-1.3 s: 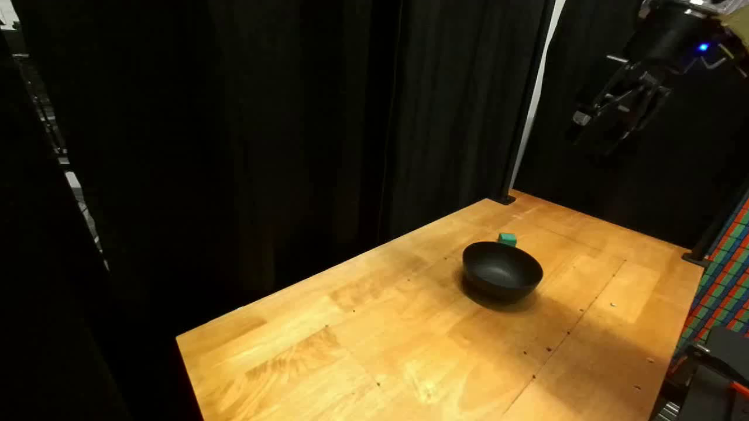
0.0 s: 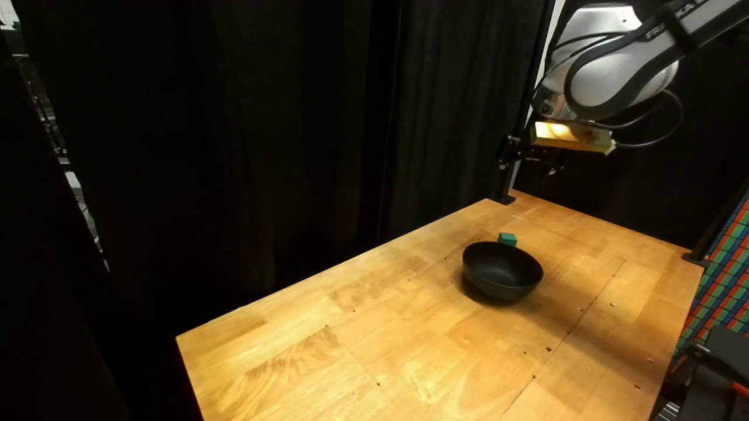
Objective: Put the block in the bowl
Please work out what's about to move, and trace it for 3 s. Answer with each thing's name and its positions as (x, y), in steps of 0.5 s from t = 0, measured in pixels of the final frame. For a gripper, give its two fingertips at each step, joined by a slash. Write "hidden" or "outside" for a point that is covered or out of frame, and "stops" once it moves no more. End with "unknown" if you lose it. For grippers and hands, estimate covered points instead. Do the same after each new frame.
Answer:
green block: (507, 241) (507, 241) (507, 241) (507, 241) (509, 241) (509, 236) (507, 206)
gripper: (540, 181)/(504, 178) (533, 208)/(499, 208) (533, 226)/(499, 226) (532, 239)/(499, 236) (523, 246)/(501, 244) (519, 241)/(503, 239) (517, 215)/(499, 212)

